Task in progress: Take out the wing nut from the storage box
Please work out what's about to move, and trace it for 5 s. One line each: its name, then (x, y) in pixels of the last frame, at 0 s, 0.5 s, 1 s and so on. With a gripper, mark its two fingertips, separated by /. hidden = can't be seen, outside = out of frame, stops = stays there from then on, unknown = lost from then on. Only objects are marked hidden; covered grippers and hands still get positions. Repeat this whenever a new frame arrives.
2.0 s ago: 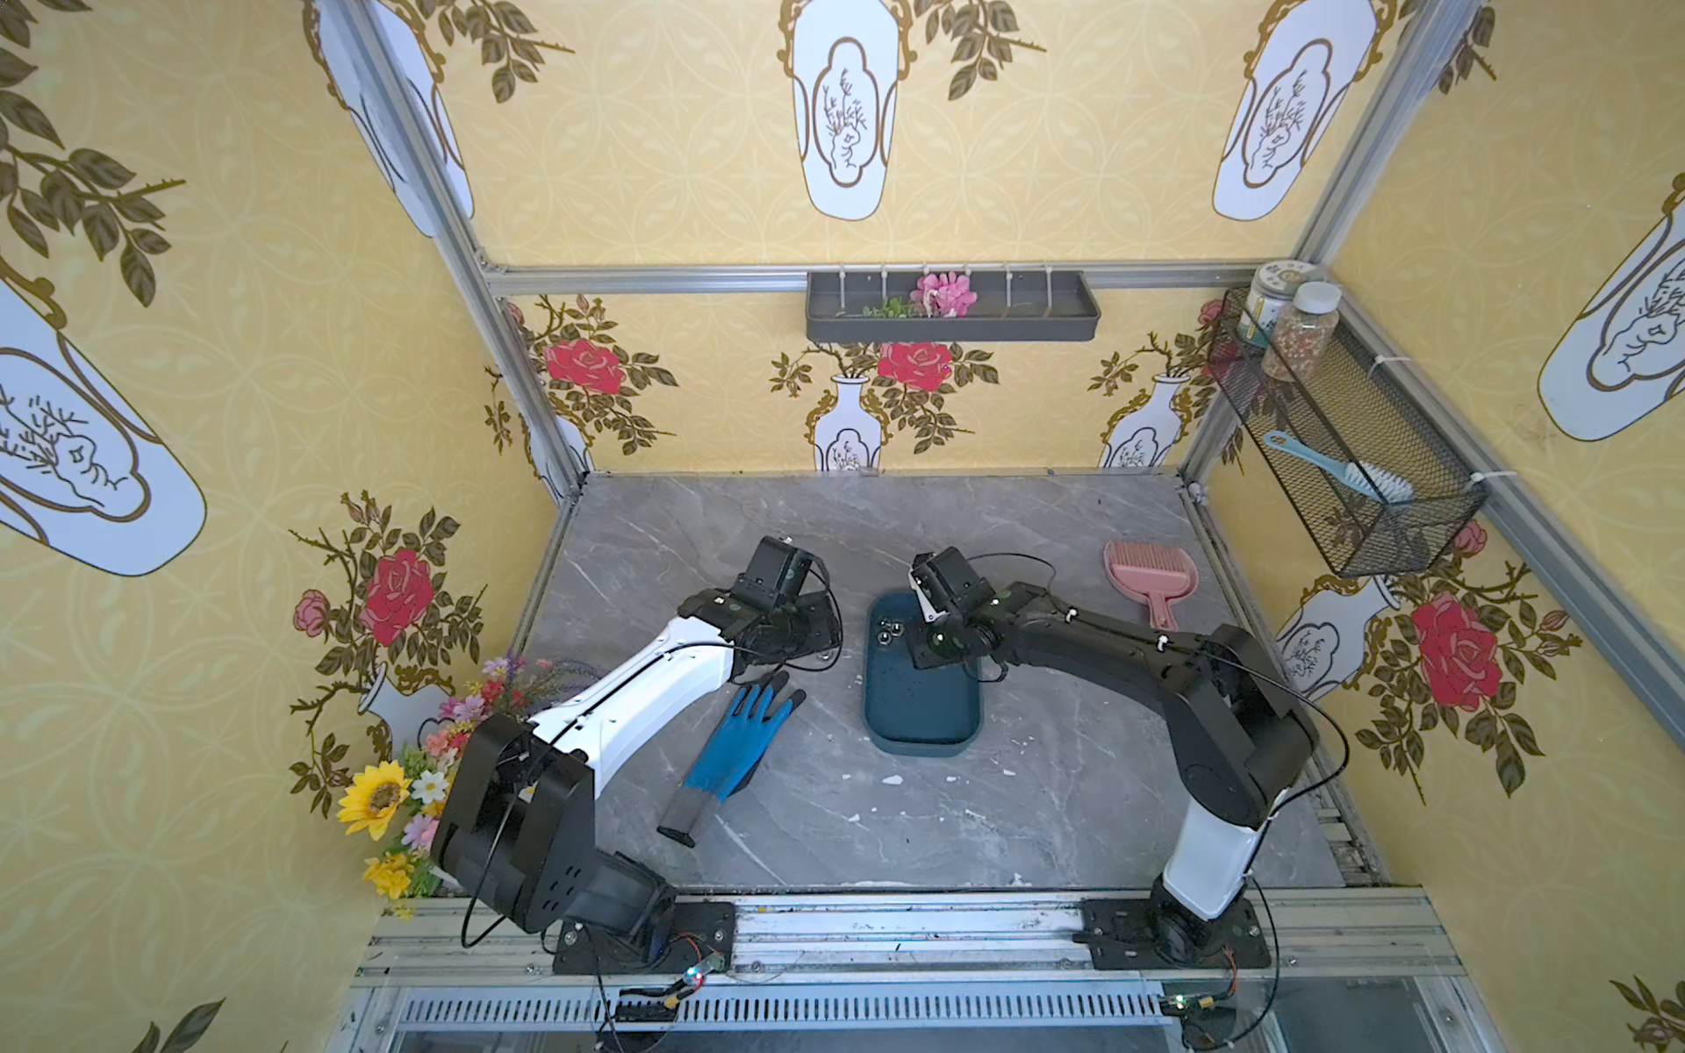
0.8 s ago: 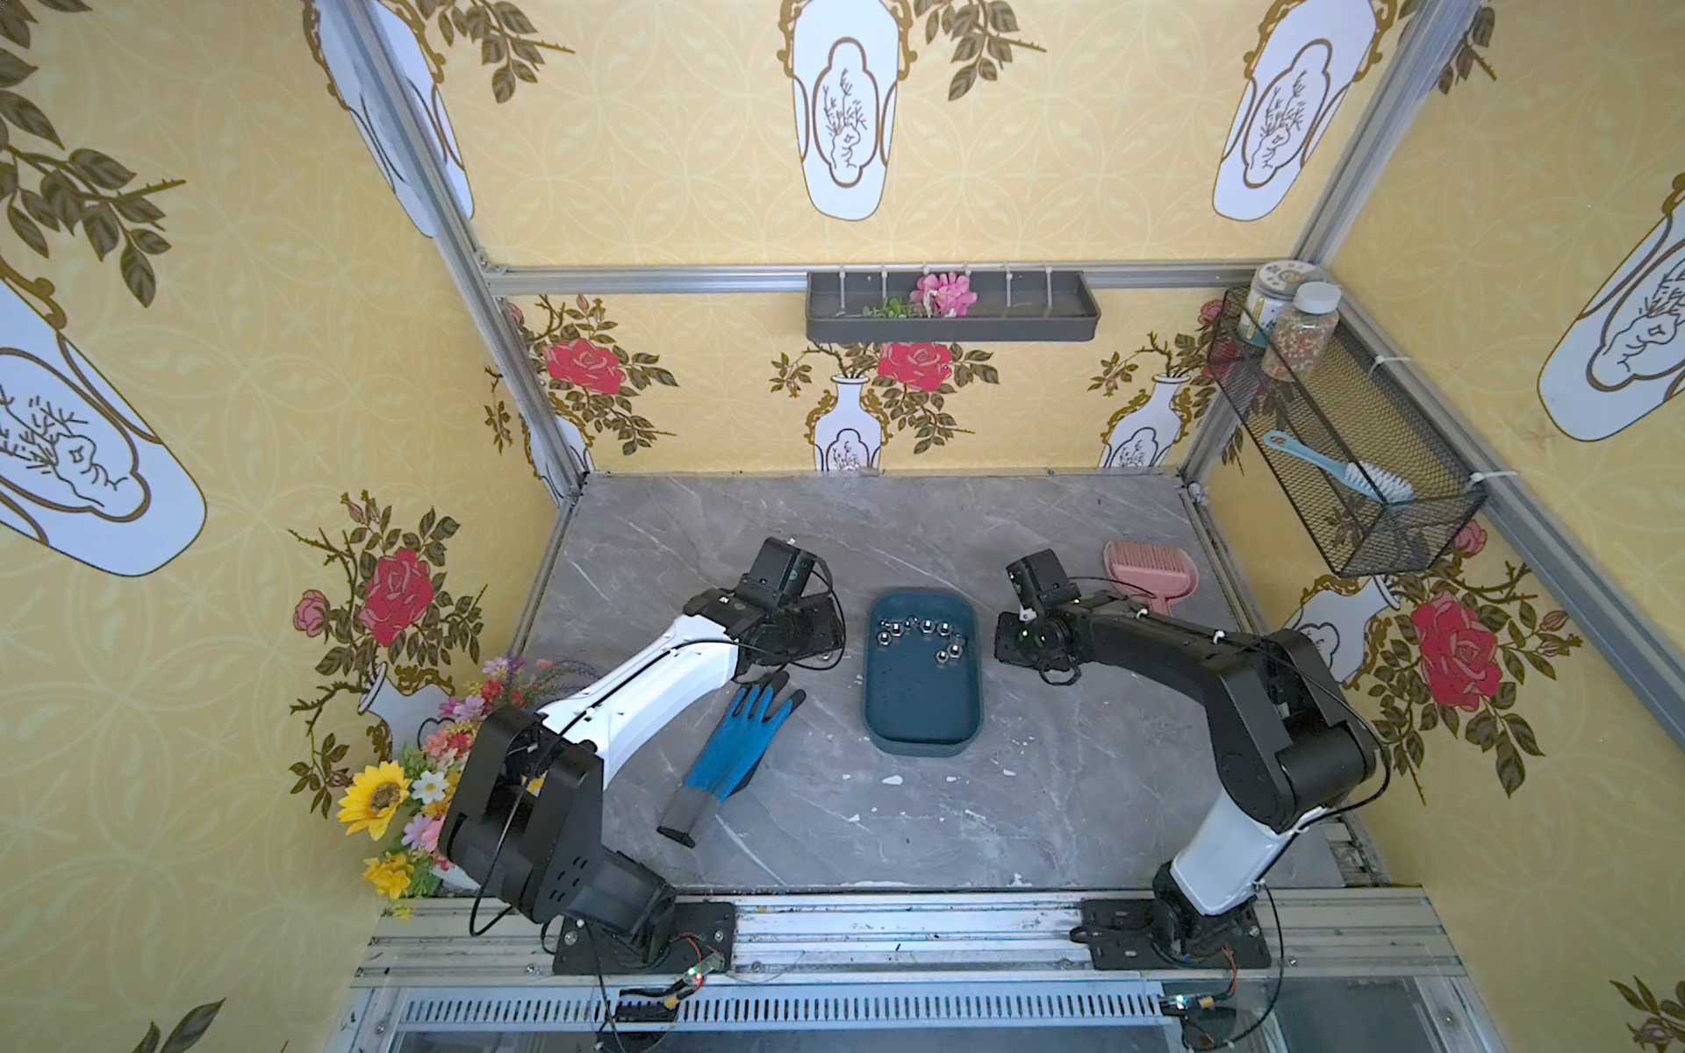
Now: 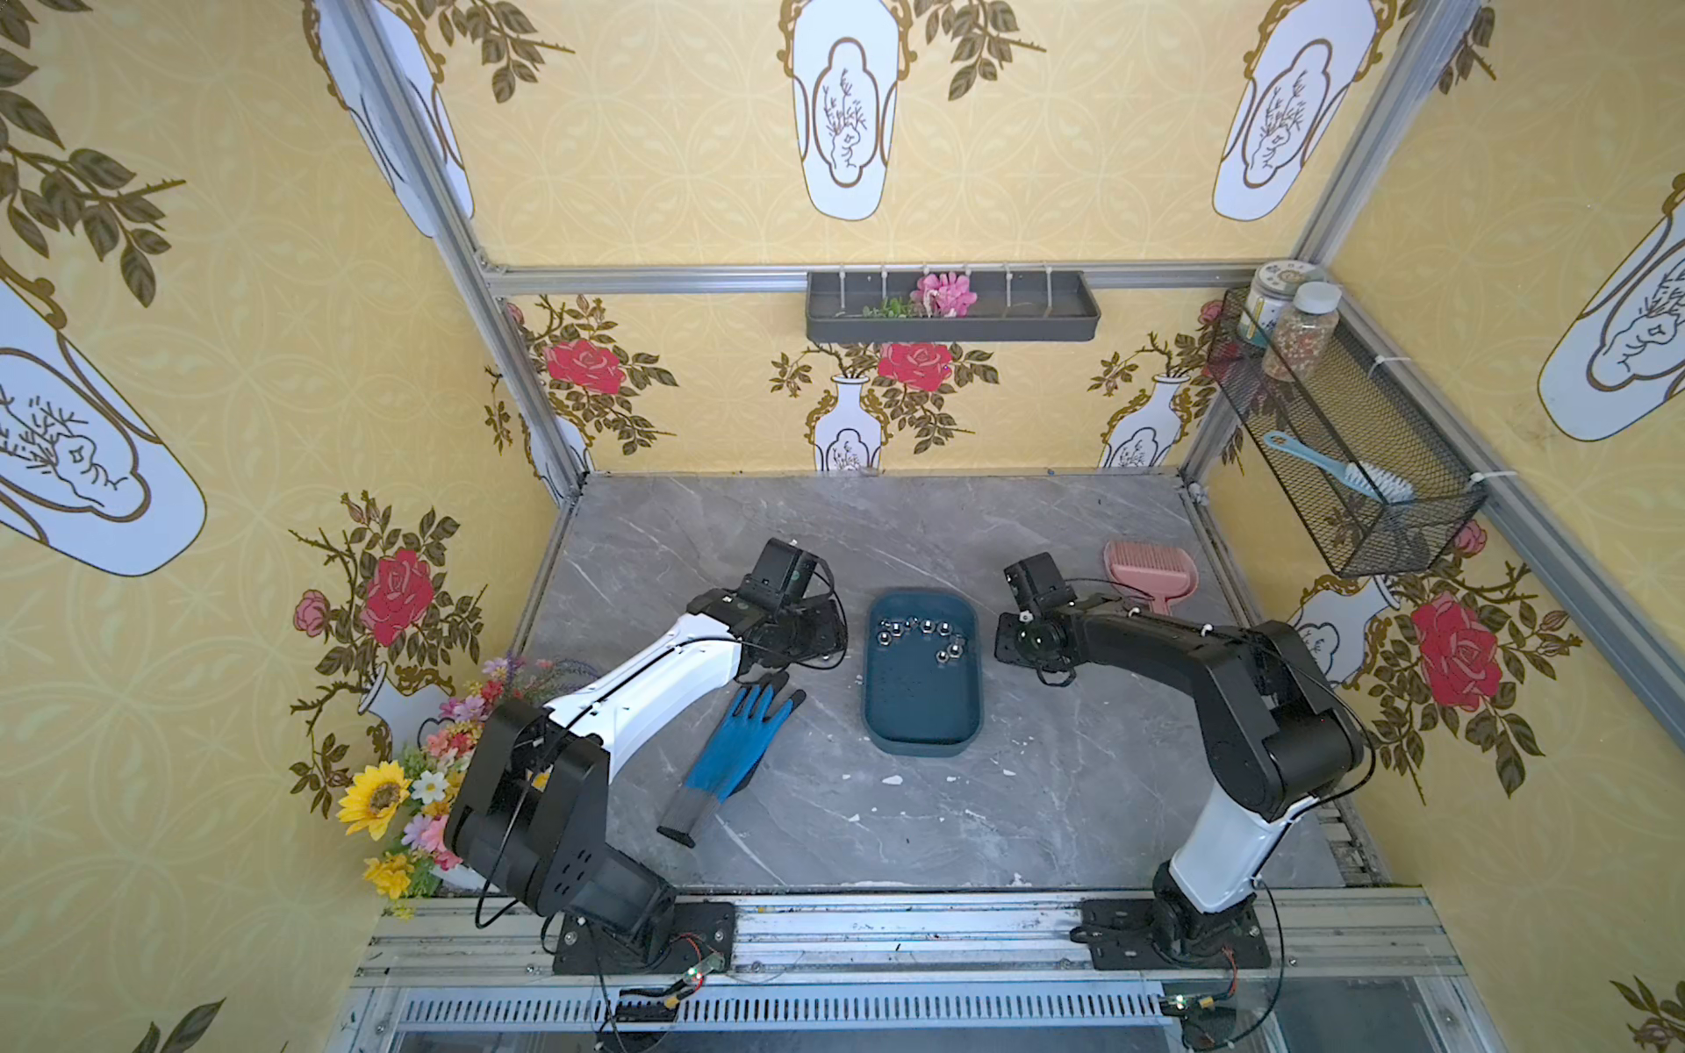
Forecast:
robot's left gripper: (808, 643)/(845, 633) (835, 637)/(876, 626) (916, 642)/(955, 642) (919, 664)/(950, 668) (923, 655)/(947, 659) (922, 655)/(941, 659) (921, 657)/(933, 659) (888, 616)/(901, 615) (823, 659)/(835, 655) (820, 676)/(831, 673) (815, 676)/(836, 670)
robot's right gripper: (1002, 646)/(1026, 651) (1008, 630)/(1040, 640) (1035, 628)/(1068, 641) stops

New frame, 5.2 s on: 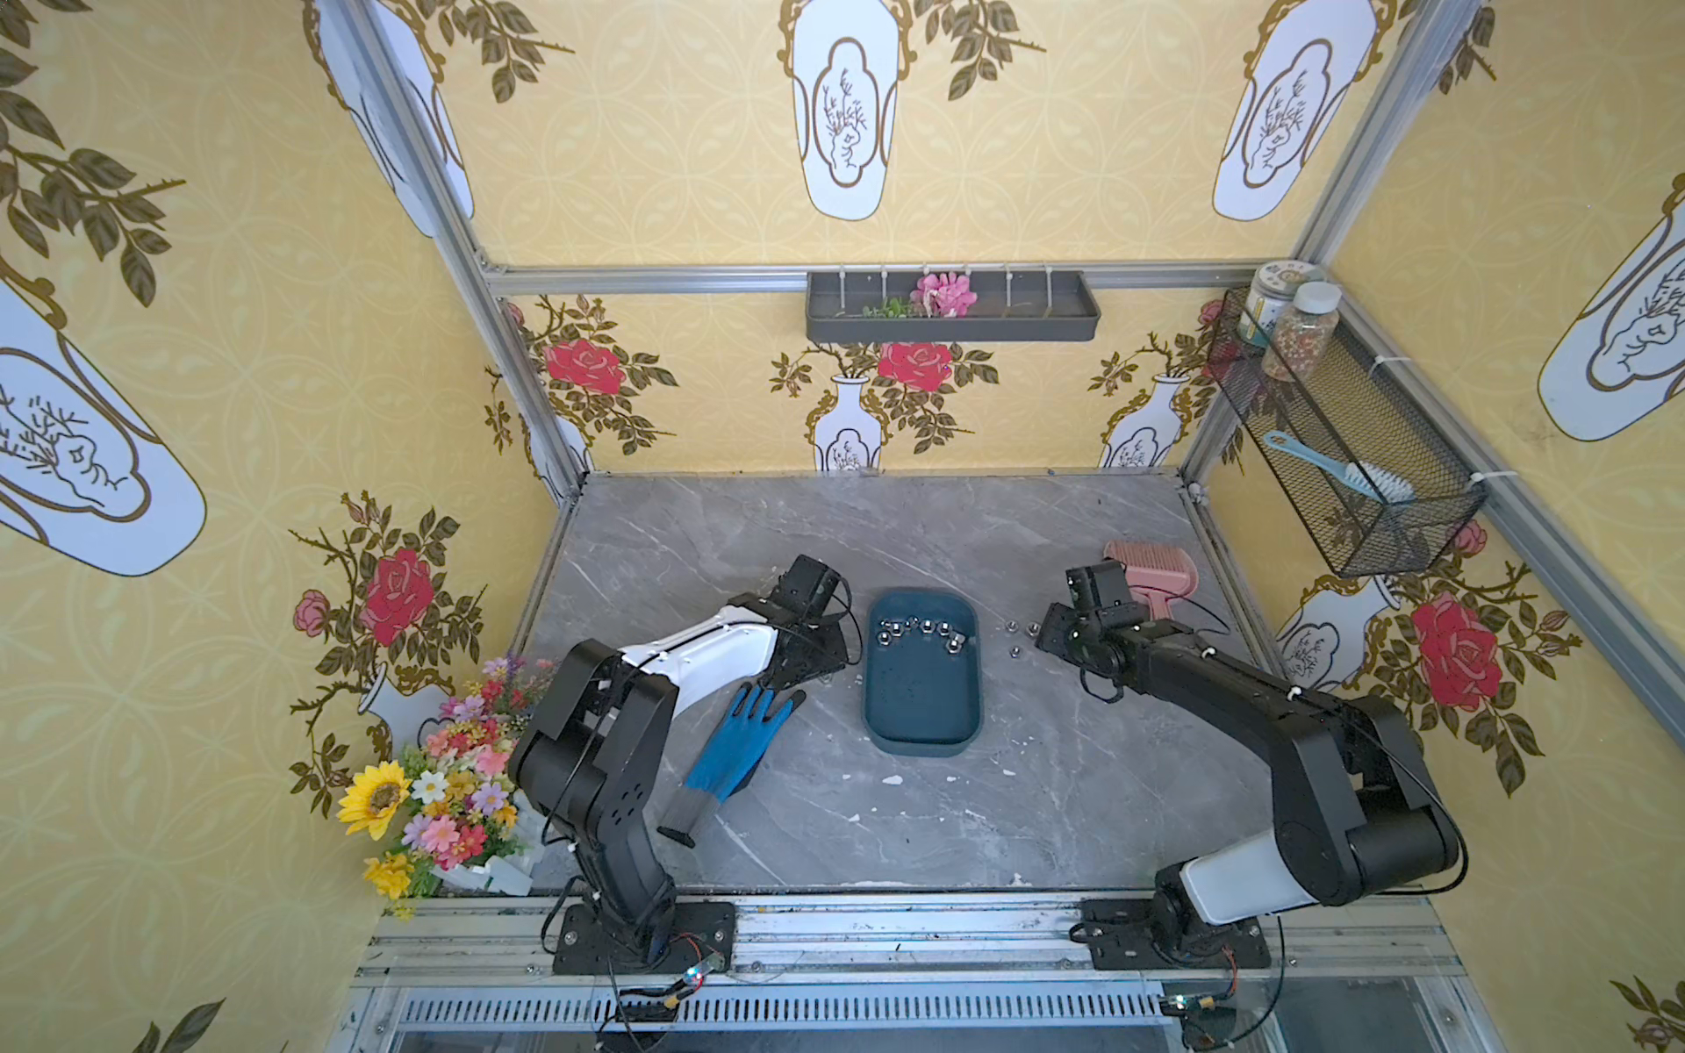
robot's left gripper: (816, 667)/(839, 659) (820, 623)/(848, 612) (805, 626)/(835, 616) (804, 632)/(834, 622) (807, 636)/(837, 626) stops
robot's right gripper: (1044, 627)/(1080, 644) (992, 614)/(1024, 622) (886, 640)/(915, 635) (873, 660)/(904, 653) (873, 642)/(908, 638) (892, 632)/(917, 633) (892, 636)/(915, 636) (890, 643)/(911, 643) (897, 648)/(908, 648) (917, 632)/(928, 632) (1012, 635)/(1024, 638)

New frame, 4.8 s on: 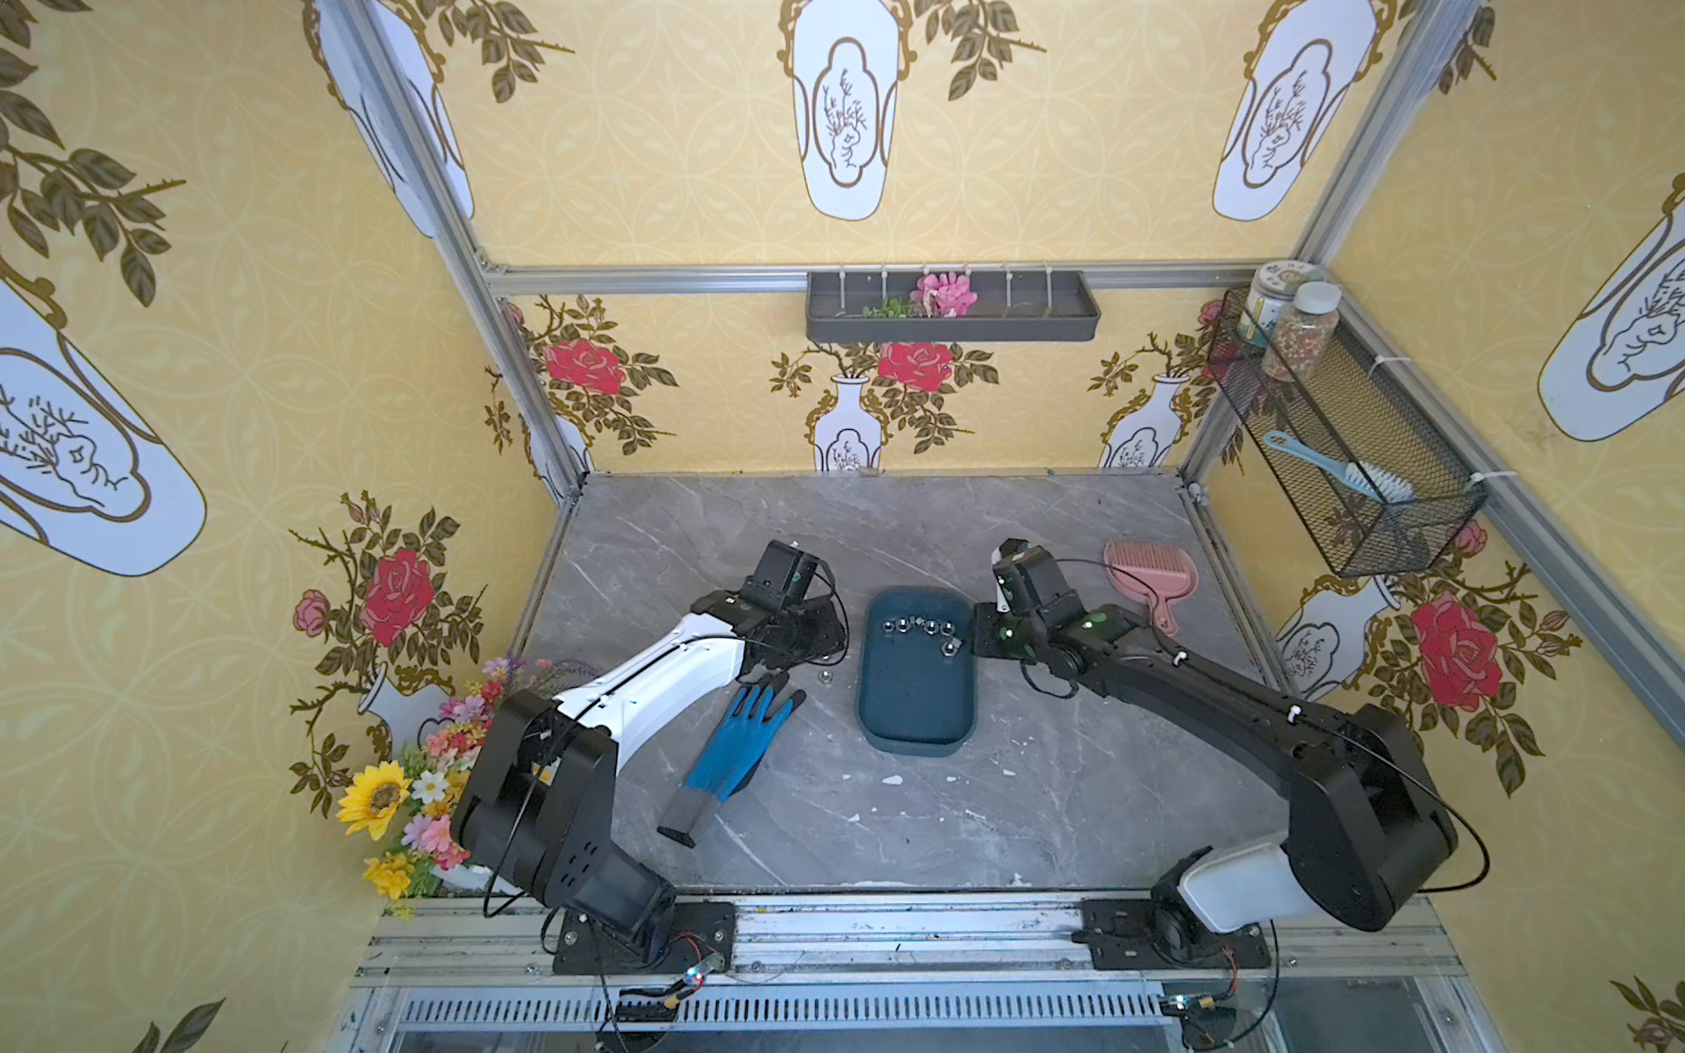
robot's left gripper: (814, 645)/(844, 634) (816, 646)/(846, 635) (816, 647)/(846, 636) (816, 648)/(846, 637) (817, 649)/(848, 637) (870, 642)/(906, 636) (913, 668)/(948, 671) (928, 664)/(960, 669) (931, 651)/(956, 656) (932, 651)/(952, 655) (928, 661)/(943, 663)
robot's right gripper: (970, 626)/(982, 627) (1029, 657)/(1041, 661) (1030, 657)/(1041, 661) (1025, 650)/(1046, 658) (1024, 636)/(1052, 648) (1028, 641)/(1055, 653) stops

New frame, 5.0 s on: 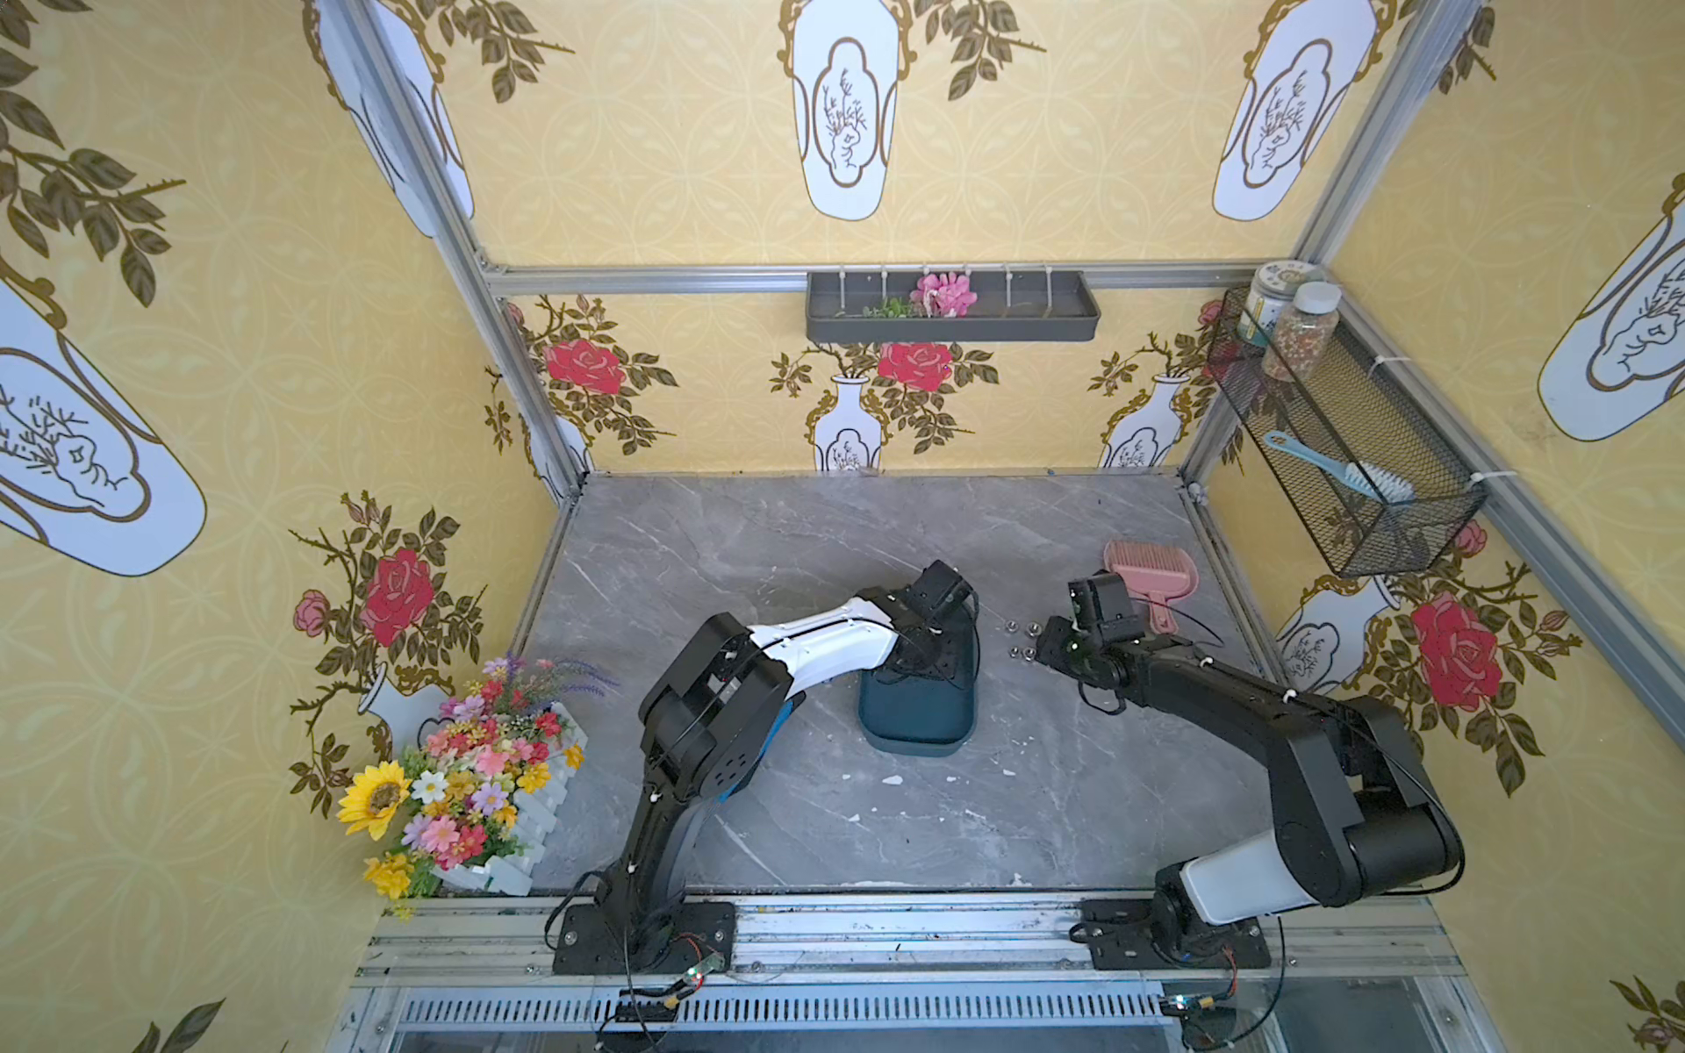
robot's left gripper: (928, 661)/(943, 663) (873, 623)/(889, 622) (797, 635)/(812, 631) (796, 632)/(811, 627) (785, 633)/(809, 625) (793, 613)/(829, 597) (788, 599)/(831, 585) (778, 614)/(820, 600) stops
robot's right gripper: (1039, 640)/(1066, 653) (1038, 638)/(1065, 651) (1038, 638)/(1065, 651) (1038, 640)/(1064, 653) (1038, 640)/(1064, 654) (1015, 625)/(1041, 636) (889, 624)/(915, 624) (887, 641)/(906, 640) (889, 625)/(914, 623) (897, 625)/(910, 623) (903, 630)/(916, 629)

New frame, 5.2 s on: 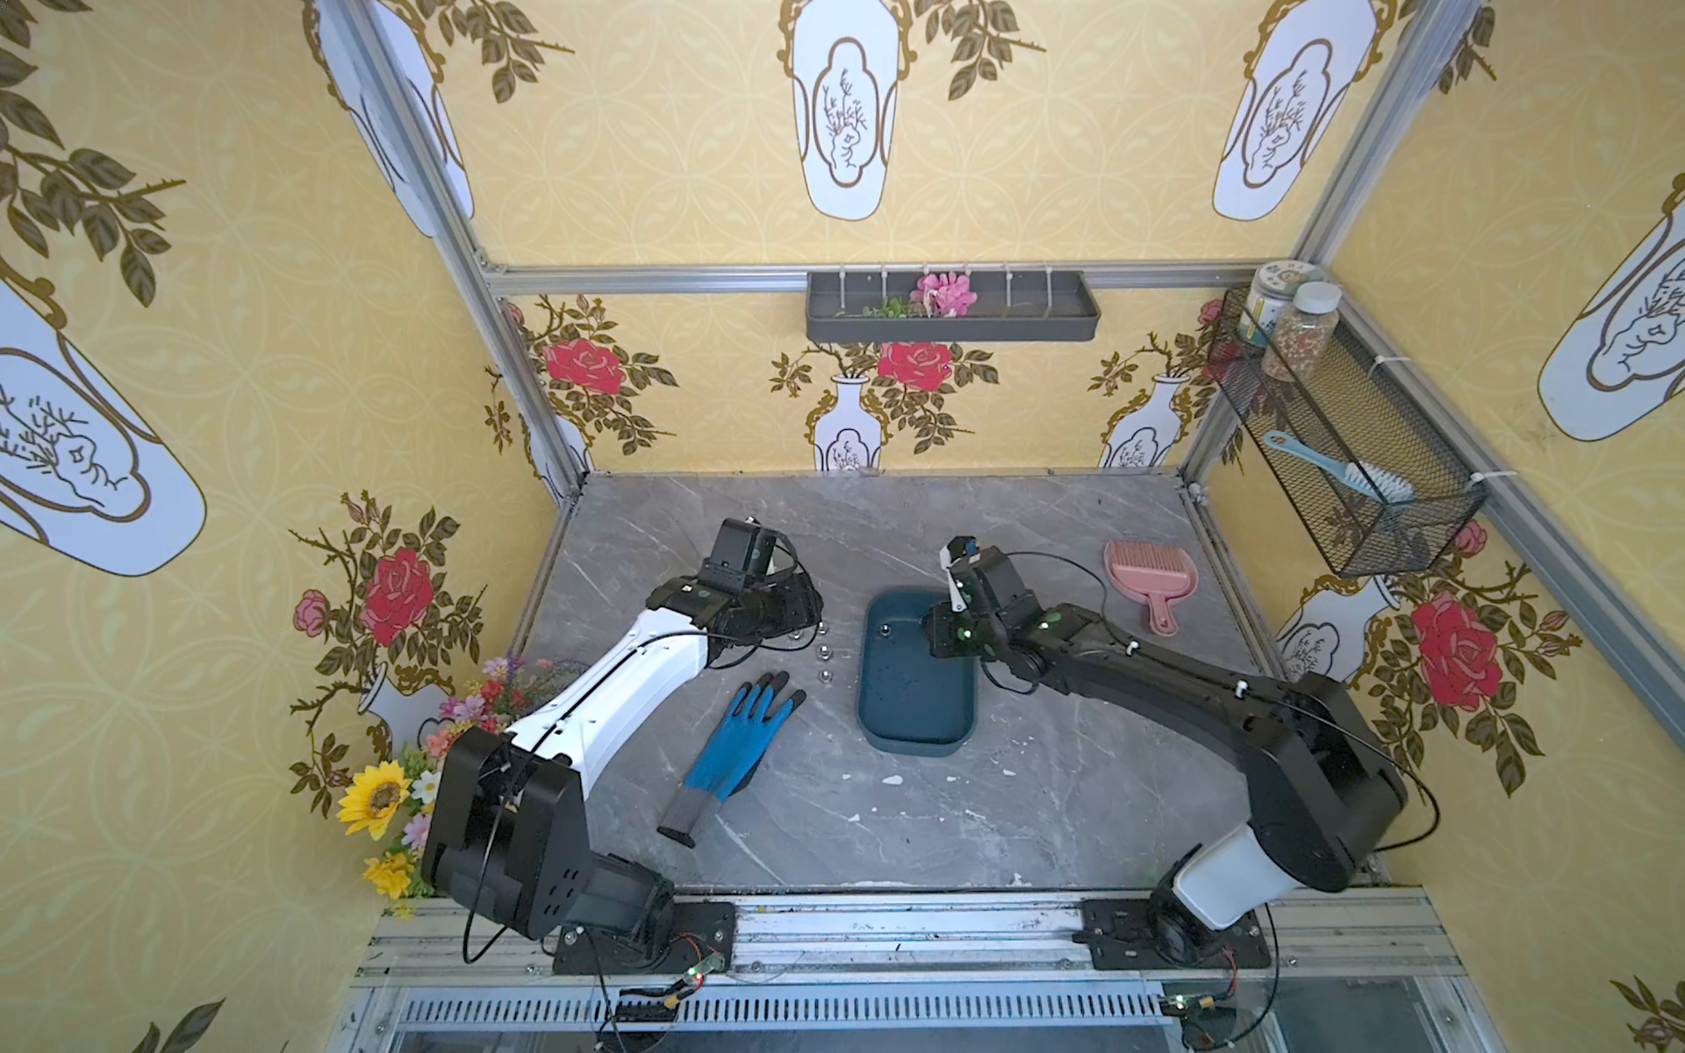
robot's left gripper: (779, 616)/(821, 602) (782, 619)/(824, 605) (783, 620)/(825, 606) (784, 621)/(825, 607) (828, 634)/(872, 624) (896, 628)/(930, 624) (915, 641)/(941, 641) (917, 641)/(942, 643) (921, 636)/(939, 638) (920, 644)/(936, 646) (900, 639)/(916, 639)
robot's right gripper: (925, 622)/(938, 622) (1012, 661)/(1026, 664) (1011, 668)/(1025, 671) (1007, 667)/(1035, 674) (1006, 650)/(1041, 660) (1013, 650)/(1047, 659) stops

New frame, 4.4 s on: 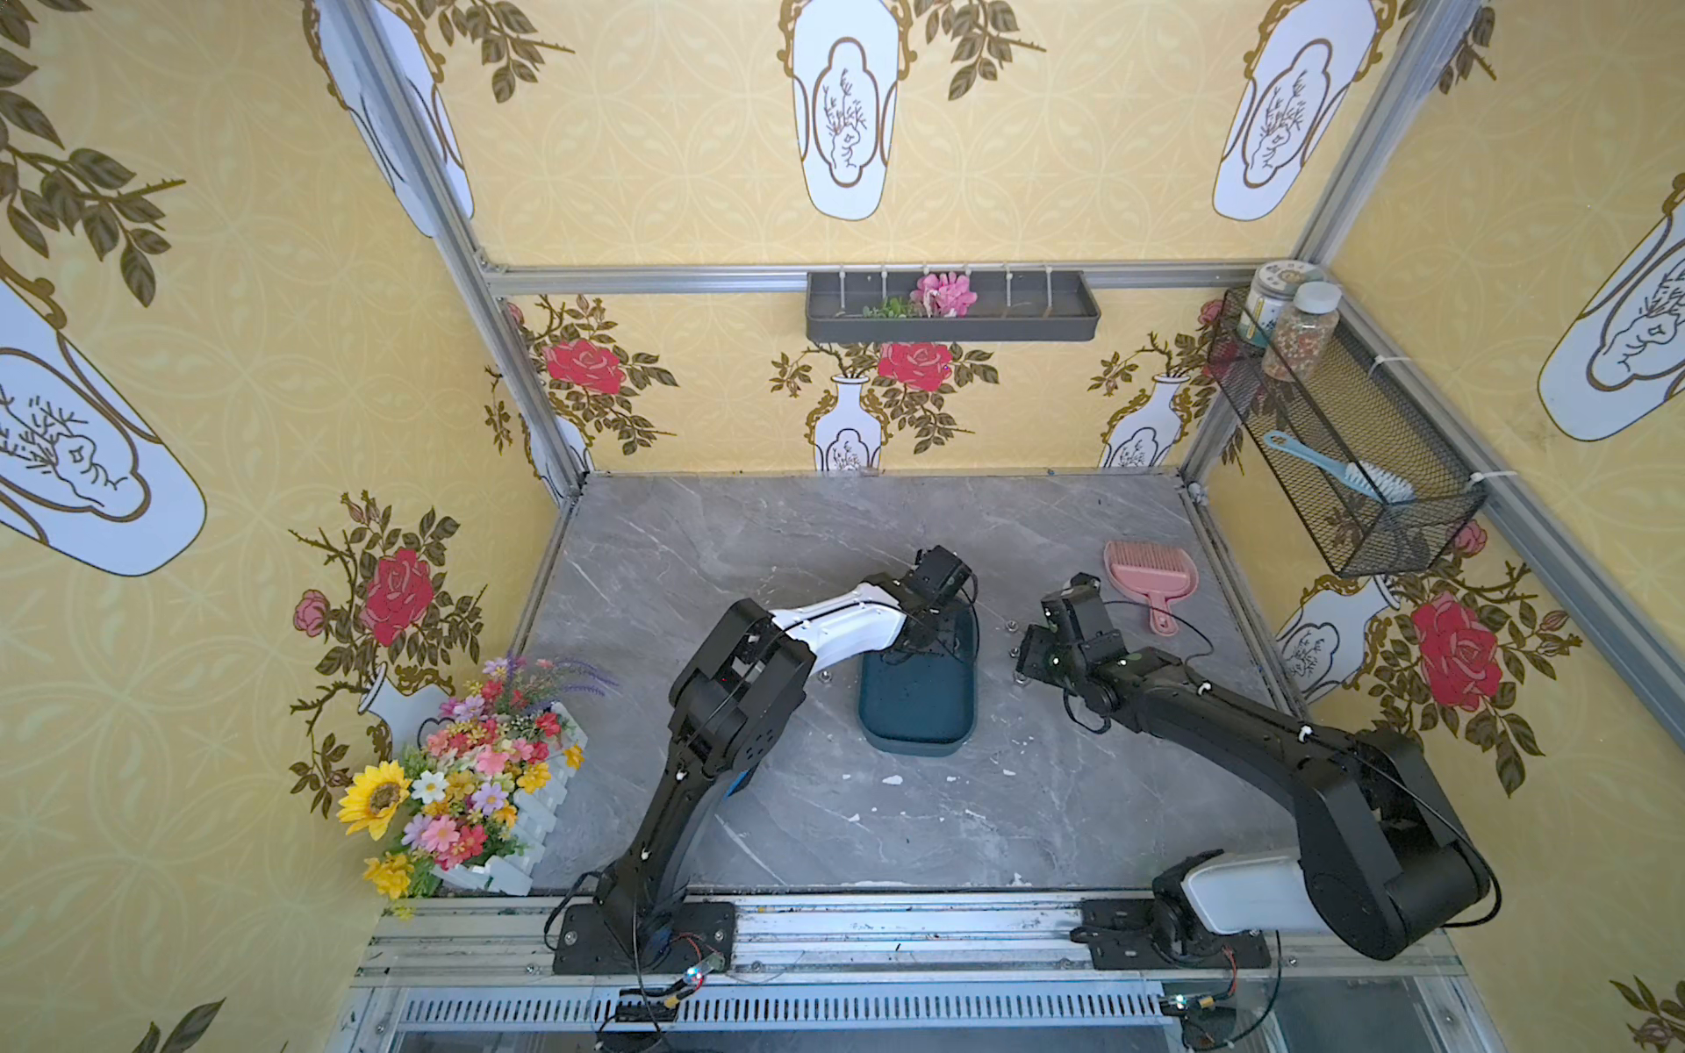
robot's left gripper: (922, 639)/(938, 640) (909, 643)/(925, 643) (827, 630)/(843, 626) (832, 635)/(847, 631) (839, 637)/(855, 632) (831, 631)/(857, 623) (816, 612)/(851, 601) (808, 608)/(848, 596) (807, 615)/(848, 603) stops
robot's right gripper: (1023, 645)/(1057, 656) (1024, 647)/(1057, 659) (1022, 647)/(1055, 659) (1022, 647)/(1056, 659) (1022, 646)/(1055, 658) (1022, 647)/(1057, 659) (1001, 641)/(1033, 649) (904, 645)/(933, 640) (885, 650)/(913, 643) (888, 631)/(910, 626) (904, 632)/(913, 631)

